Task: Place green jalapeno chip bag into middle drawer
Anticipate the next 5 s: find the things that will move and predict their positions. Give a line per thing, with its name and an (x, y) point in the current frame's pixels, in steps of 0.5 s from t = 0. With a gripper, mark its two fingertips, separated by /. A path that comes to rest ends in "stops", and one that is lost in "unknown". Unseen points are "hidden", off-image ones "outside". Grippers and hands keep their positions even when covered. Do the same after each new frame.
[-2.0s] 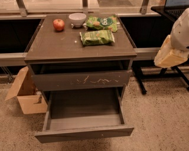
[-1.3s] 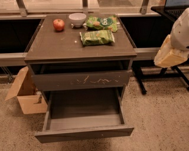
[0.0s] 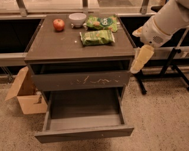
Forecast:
robot gripper with yellow fingers: (133, 72)/(133, 33) (130, 69)/(131, 32) (121, 60)/(125, 26) (113, 54)/(118, 23) (109, 50)/(114, 20) (105, 47)/(111, 19) (103, 45)/(110, 19) (102, 45)/(110, 20) (101, 45)/(107, 26) (102, 43)/(106, 31) (107, 38)/(108, 34)

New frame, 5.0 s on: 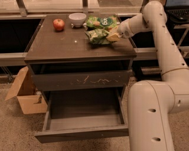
green jalapeno chip bag: (100, 37) (100, 38) (100, 40) (99, 44) (98, 52) (97, 65) (97, 77) (97, 81) (96, 92) (95, 96) (95, 101)
robot gripper with yellow fingers: (107, 38)/(108, 34) (107, 39)/(108, 35) (107, 40)/(108, 36) (107, 43)/(107, 38) (107, 50)/(107, 45) (107, 62)/(107, 57) (107, 75)/(108, 69) (107, 79)/(107, 74) (105, 90)/(105, 86) (104, 95)/(104, 90) (103, 100)/(104, 95)

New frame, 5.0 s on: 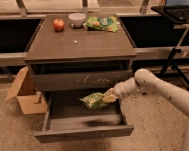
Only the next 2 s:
green jalapeno chip bag: (95, 101) (94, 103) (92, 106) (91, 106) (91, 107)
robot gripper with yellow fingers: (103, 100)/(104, 95) (101, 103)/(102, 98) (99, 105)/(100, 101) (97, 107)/(98, 103) (96, 107)/(98, 103)

